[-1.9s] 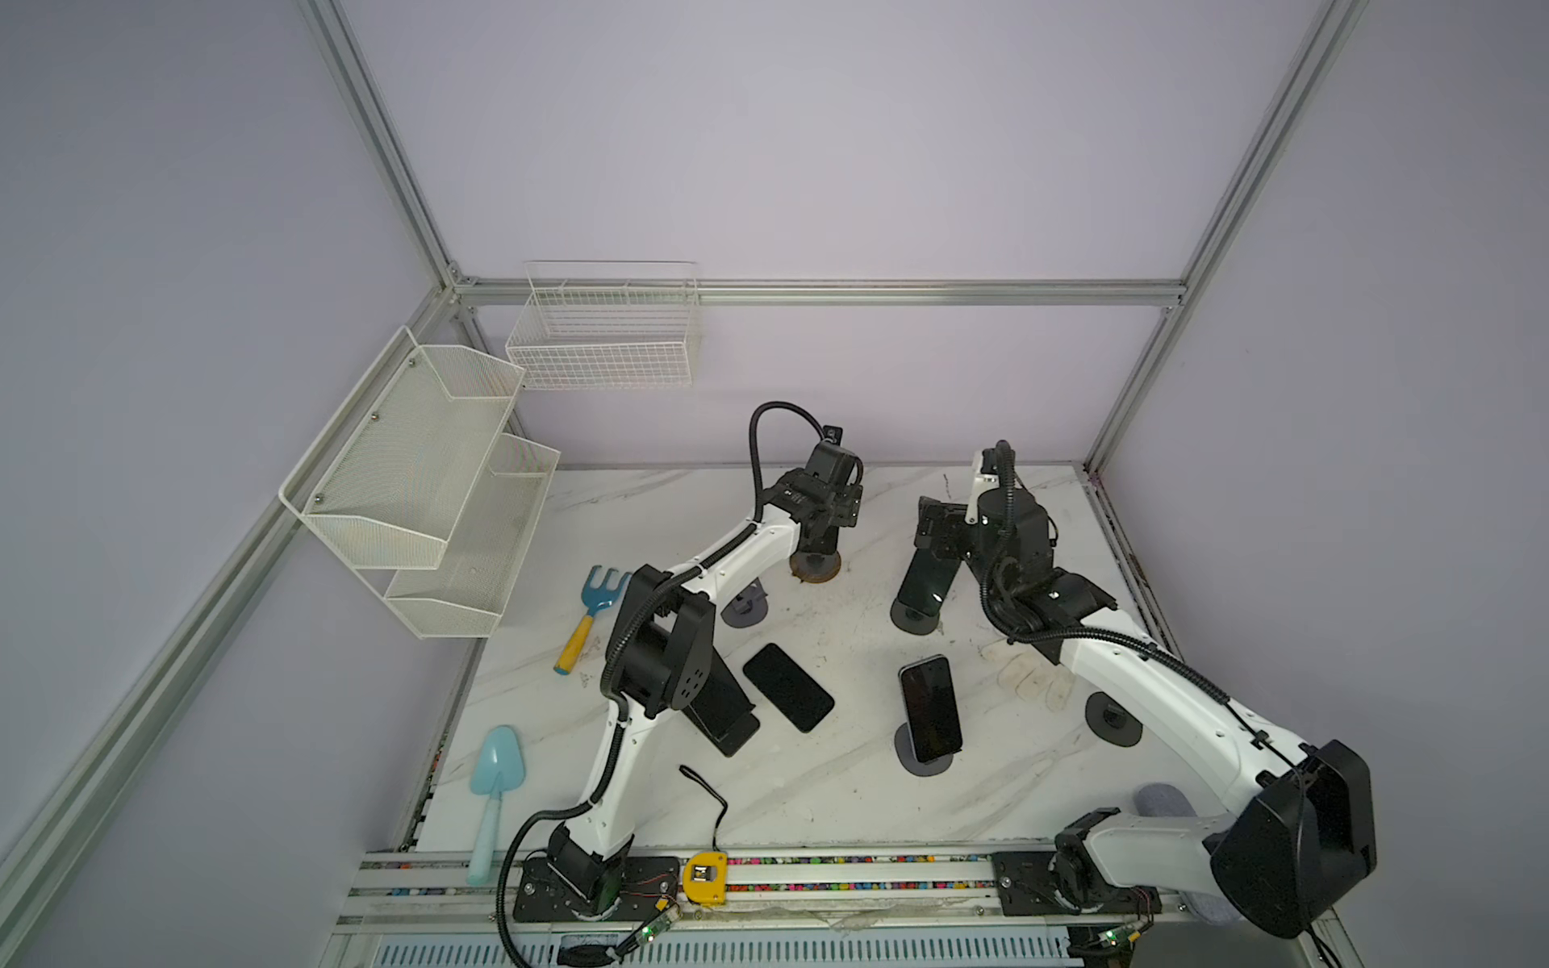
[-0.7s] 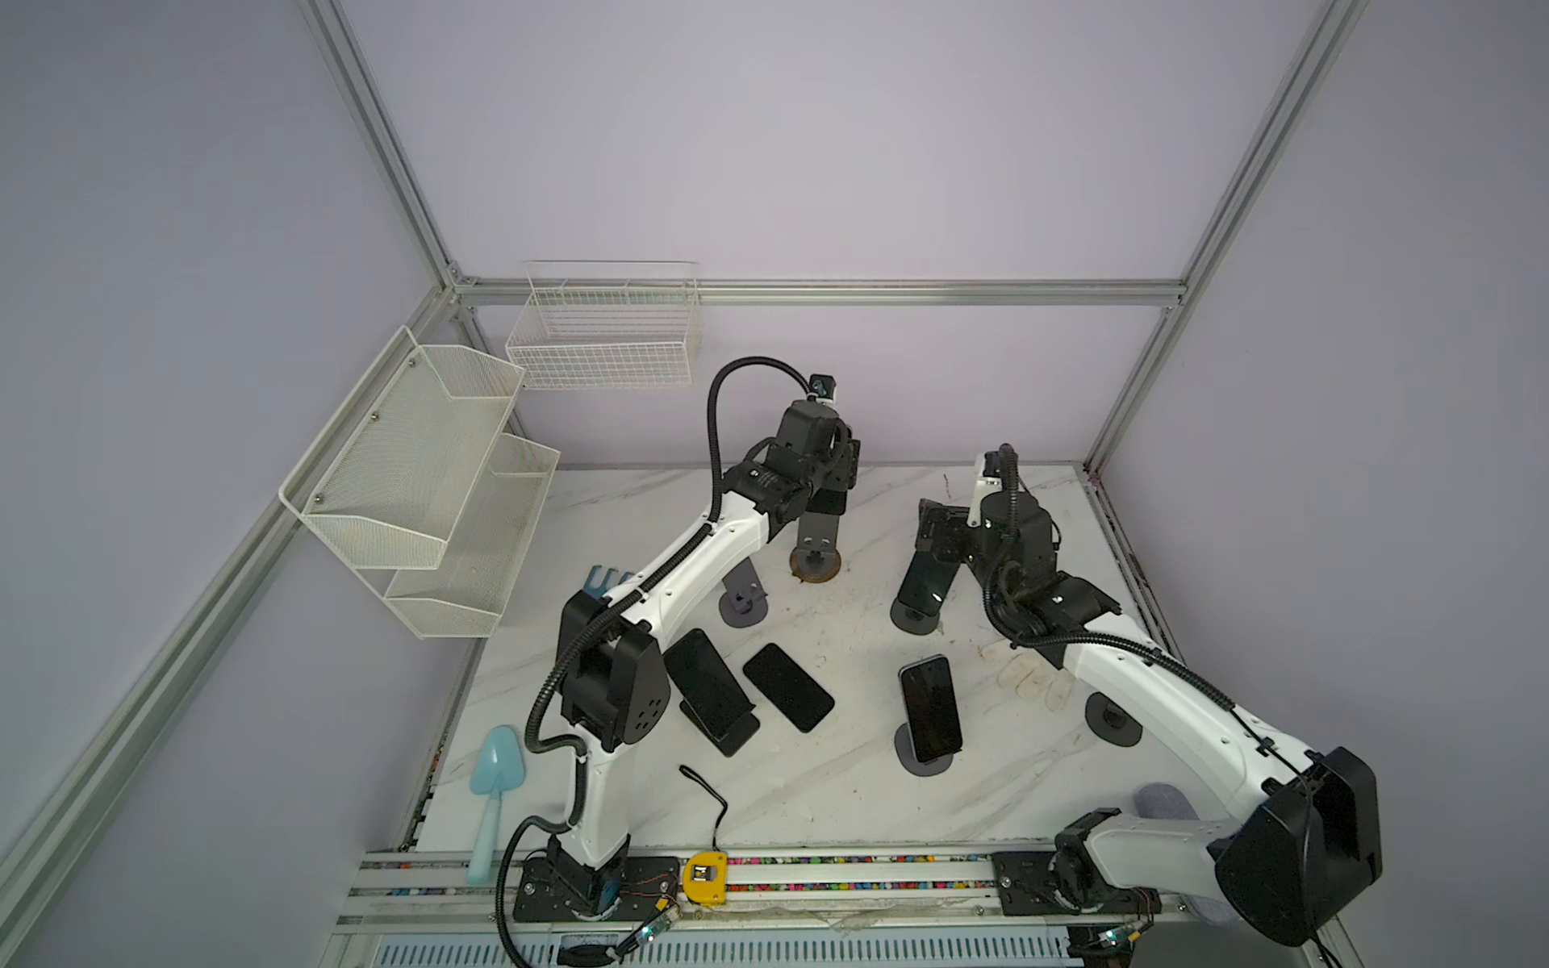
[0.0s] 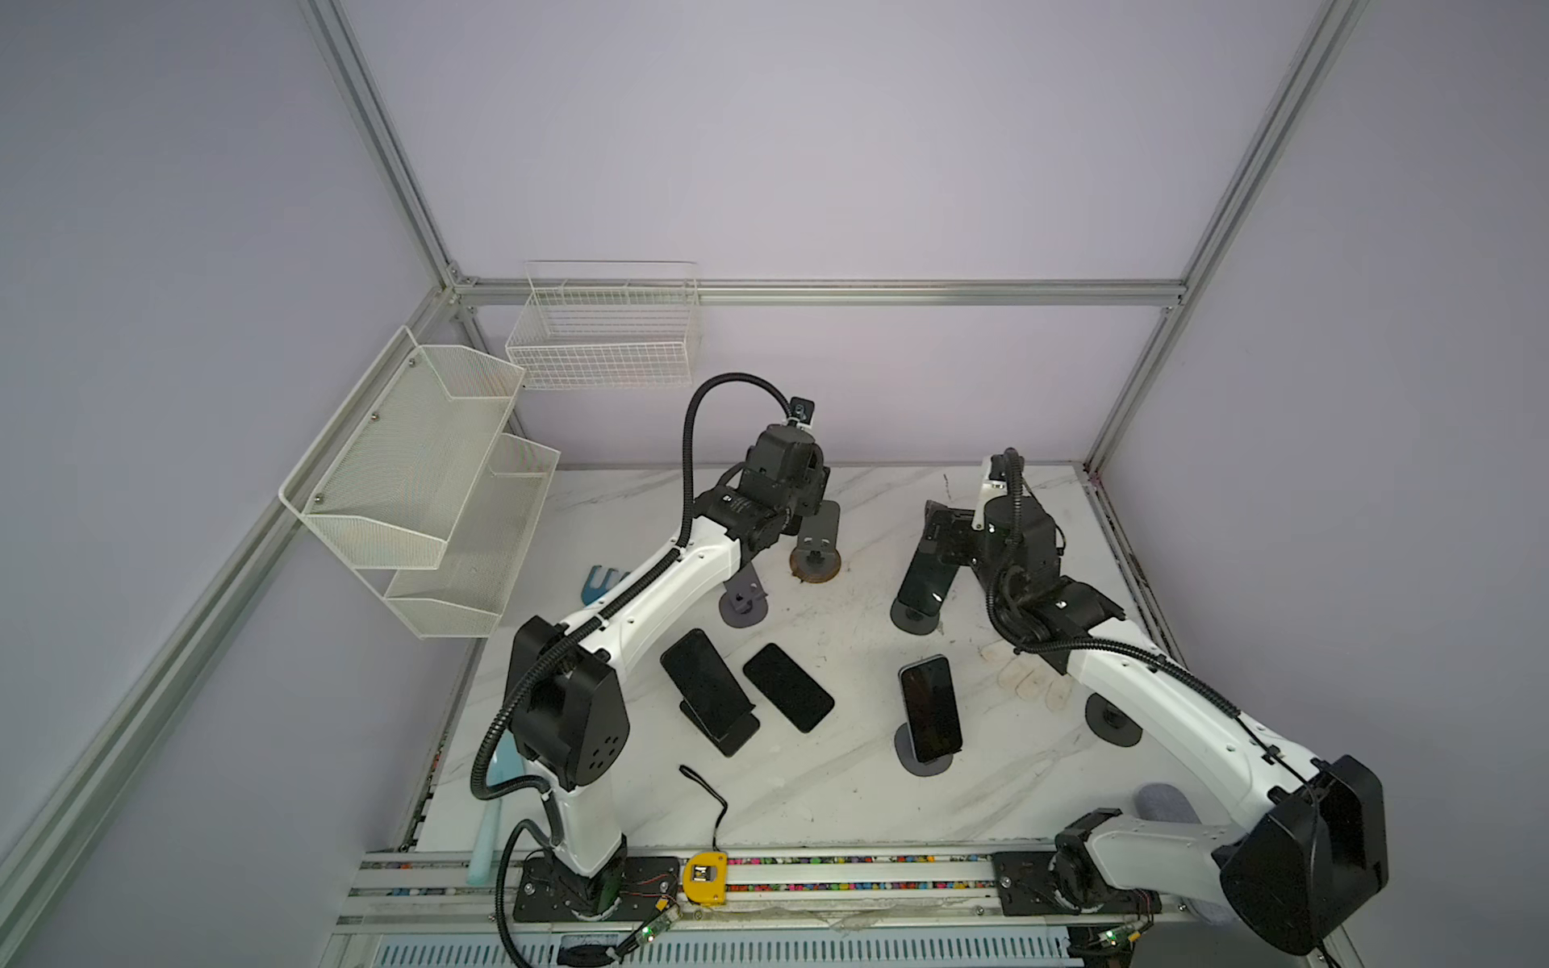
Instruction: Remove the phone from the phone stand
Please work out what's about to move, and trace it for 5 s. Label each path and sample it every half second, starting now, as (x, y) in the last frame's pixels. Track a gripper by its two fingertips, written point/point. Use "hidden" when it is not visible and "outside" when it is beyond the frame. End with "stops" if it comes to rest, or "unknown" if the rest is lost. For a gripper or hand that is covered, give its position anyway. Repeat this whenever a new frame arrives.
black smartphone: (796, 496) hidden hidden (675, 540) (674, 564) (675, 582) stops
robot's left gripper: (771, 457)/(814, 469) (694, 457)/(738, 466) (654, 478)/(697, 485) (657, 513)/(697, 517) (657, 539)/(696, 541) (658, 551)/(698, 553) (659, 567)/(699, 569) (656, 566)/(702, 568) (652, 501)/(704, 498) (647, 532)/(702, 524) (642, 539)/(698, 533)
robot's right gripper: (929, 504)/(991, 510) (931, 503)/(994, 510) (927, 500)/(989, 507) (925, 500)/(987, 507) (921, 503)/(981, 510) (911, 505)/(968, 514) (907, 505)/(964, 515) (901, 508)/(957, 517) (862, 514)/(912, 516) (773, 565)/(817, 547) (700, 632)/(740, 594)

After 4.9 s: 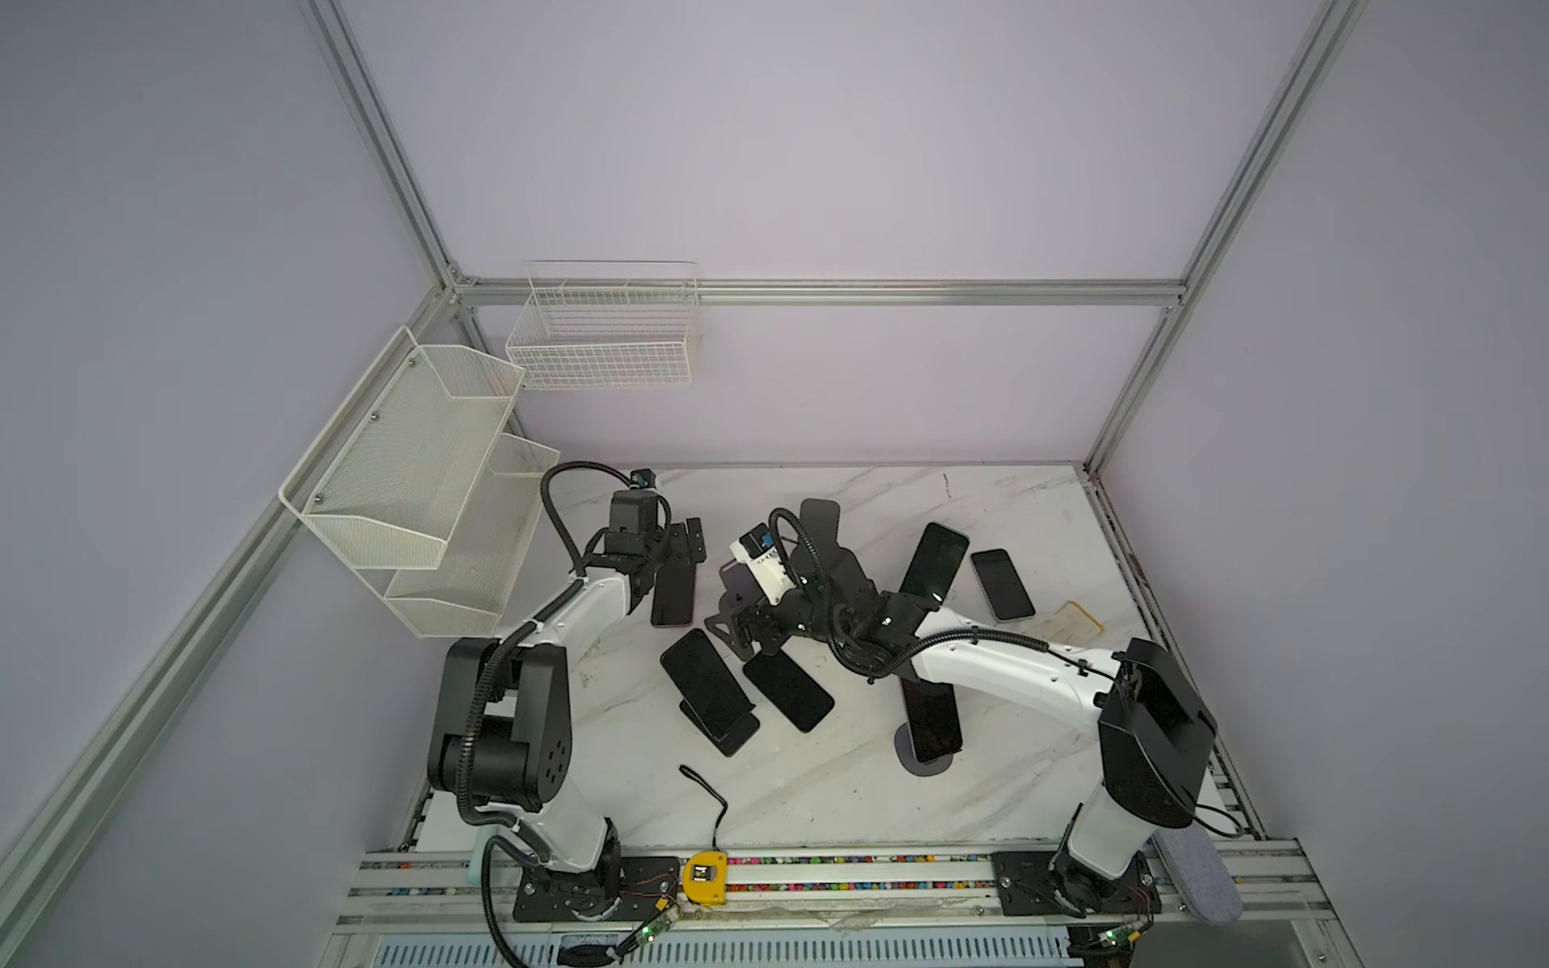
black smartphone: (707, 682) (707, 682) (707, 682) (707, 682) (707, 682) (707, 682) (704, 677) (746, 622) (788, 567) (809, 590) (823, 619)
robot's right gripper: (705, 626)/(746, 590) (662, 659)/(707, 618) (652, 675)/(701, 635) (657, 683)/(705, 647) (664, 683)/(709, 651) (670, 680)/(711, 651) (665, 675)/(706, 644) (690, 608)/(733, 578) (770, 542)/(811, 521) (783, 590)/(819, 566) (795, 611)/(828, 587)

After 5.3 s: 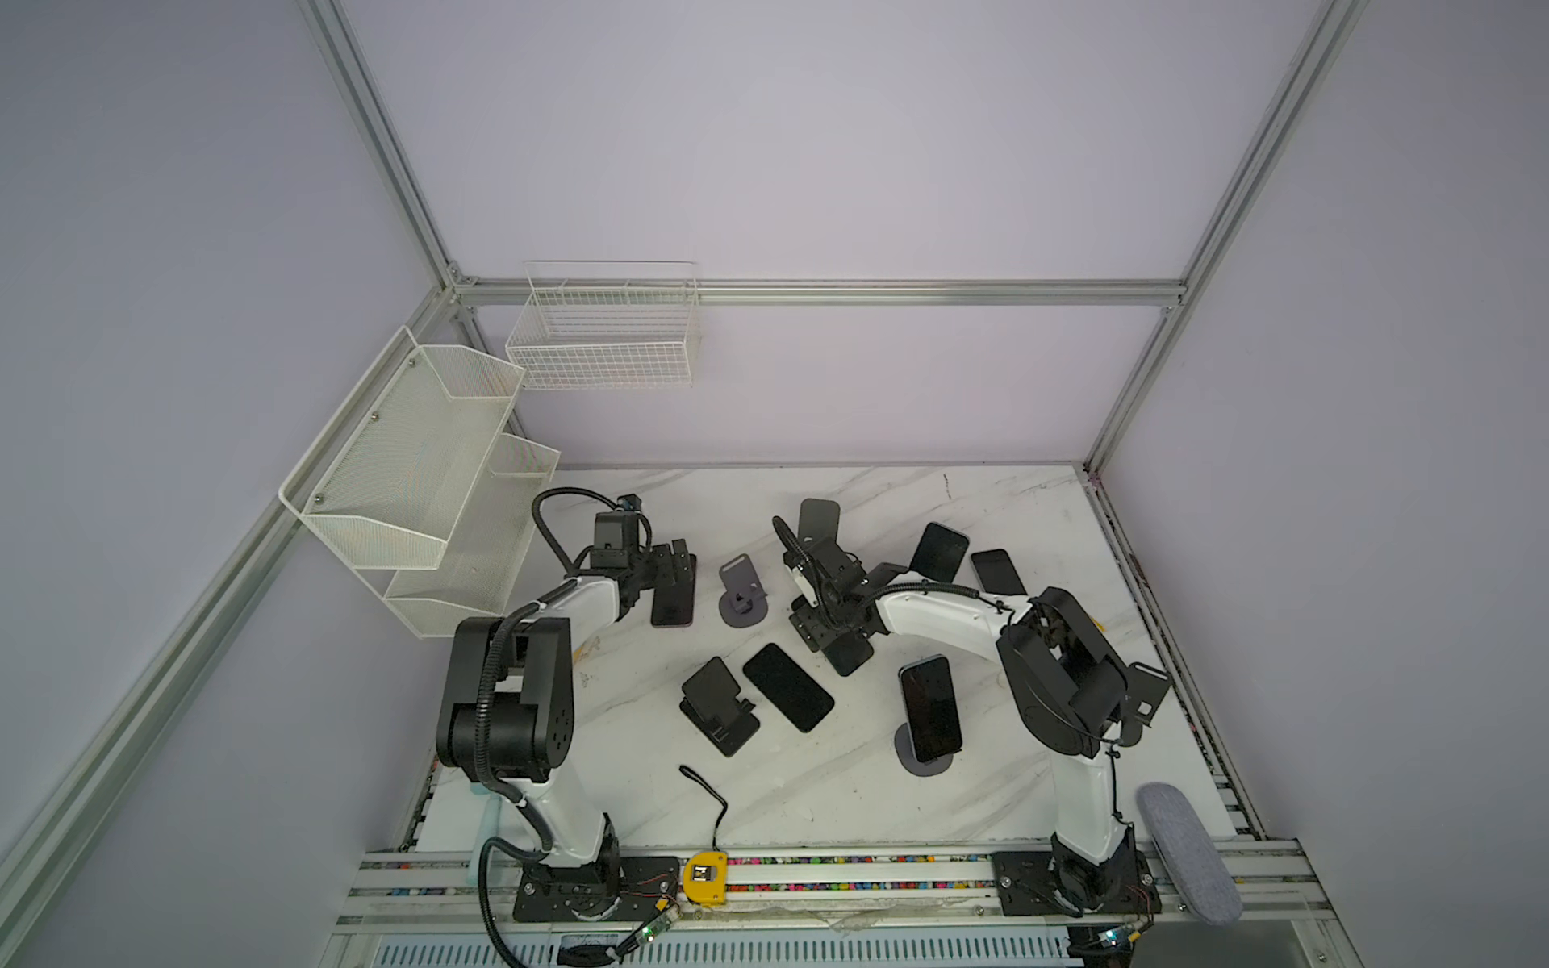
robot's right gripper: (803, 629)/(835, 604) (806, 635)/(838, 611) (807, 639)/(839, 615) (801, 638)/(832, 614) (799, 640)/(831, 615) (799, 641)/(832, 616) (799, 641)/(832, 615) (800, 643)/(836, 617) (817, 523)/(872, 506) (861, 564)/(920, 550) (886, 659)/(945, 644)

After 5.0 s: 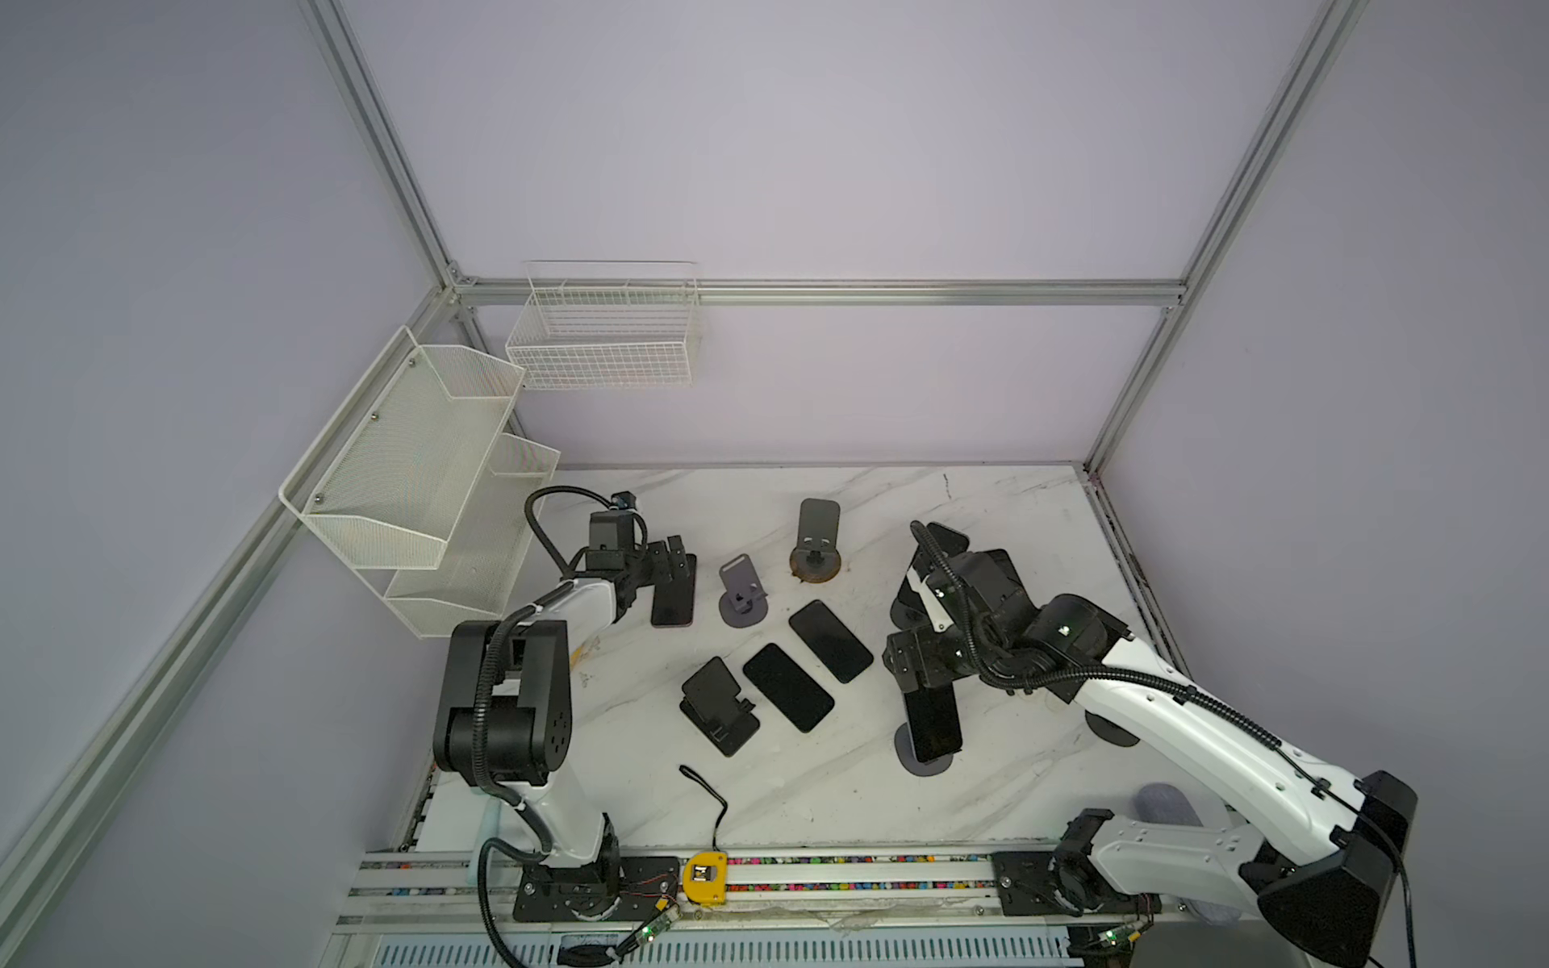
black smartphone with silver edge: (929, 707) (929, 707) (926, 708) (923, 709) (922, 709) (922, 709) (922, 709) (922, 707) (923, 701) (922, 690) (909, 651)
robot's right gripper: (886, 659)/(945, 644) (902, 704)/(958, 687) (884, 711)/(941, 693) (890, 699)/(949, 686) (891, 694)/(943, 683) (894, 693)/(945, 684) (890, 687)/(949, 681) (888, 686)/(943, 684) (893, 684)/(944, 682) (900, 673)/(951, 670) (879, 632)/(930, 626)

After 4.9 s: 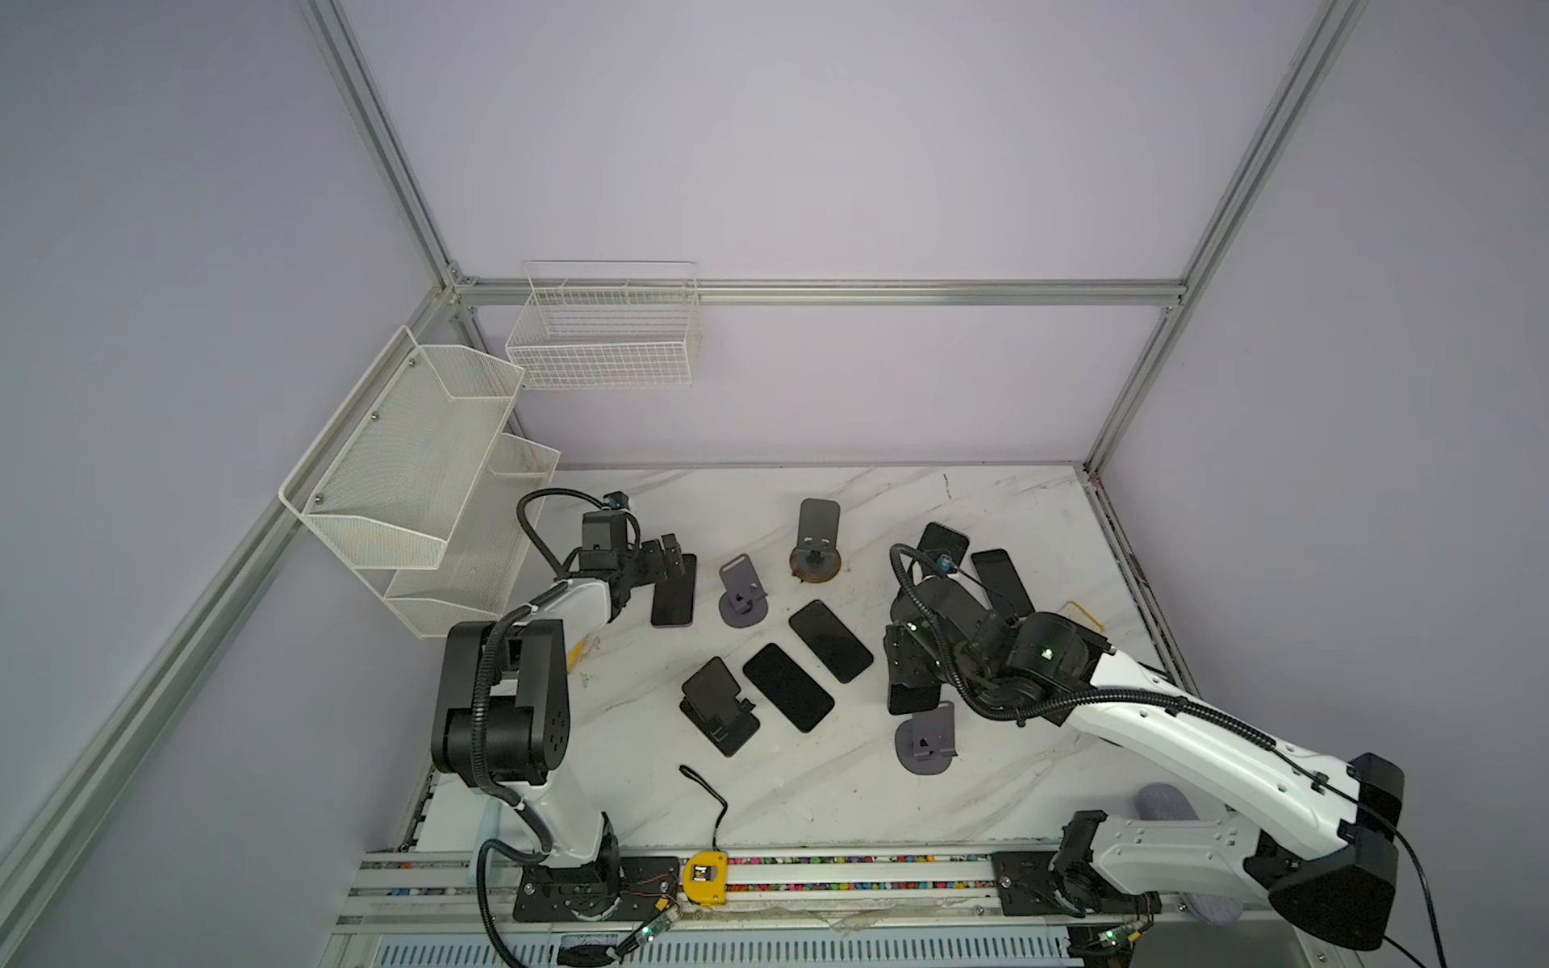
black smartphone with silver edge: (913, 663) (895, 603) (893, 530) (904, 469) (939, 479) (948, 505) (946, 535) (947, 552) stops
robot's right gripper: (887, 643)/(938, 638) (868, 586)/(917, 578) (850, 498)/(896, 493) (880, 446)/(924, 446) (939, 451)/(980, 455) (929, 494)/(967, 497) (926, 508)/(964, 511) (922, 532)/(959, 534) stops

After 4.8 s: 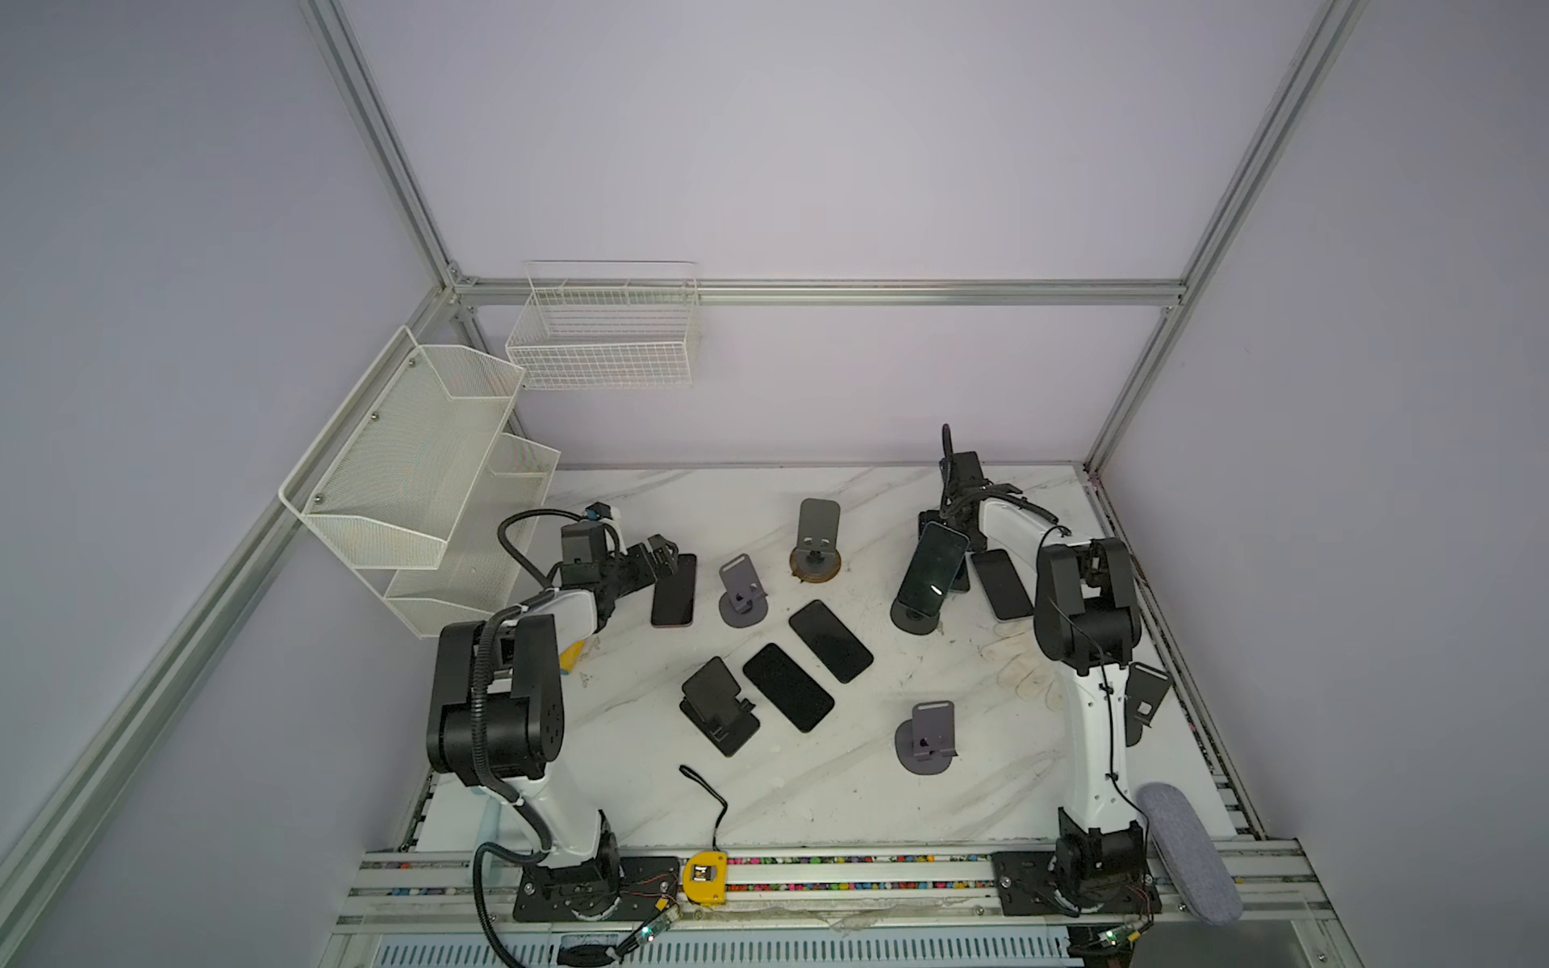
robot's left gripper: (631, 567)/(675, 548) (630, 568)/(673, 548) (629, 567)/(673, 547) (632, 567)/(674, 547) (630, 564)/(673, 543) (646, 536)/(700, 523) (661, 529)/(720, 515) (633, 570)/(699, 559) (648, 583)/(714, 583) stops
robot's right gripper: (924, 540)/(960, 541) (925, 538)/(962, 540) (925, 537)/(965, 538) (932, 517)/(976, 519) (980, 447)/(1037, 464) (1006, 434)/(1058, 468) (930, 486)/(985, 517) (917, 515)/(973, 537) (920, 520)/(977, 539) (917, 527)/(972, 547) (917, 536)/(963, 551)

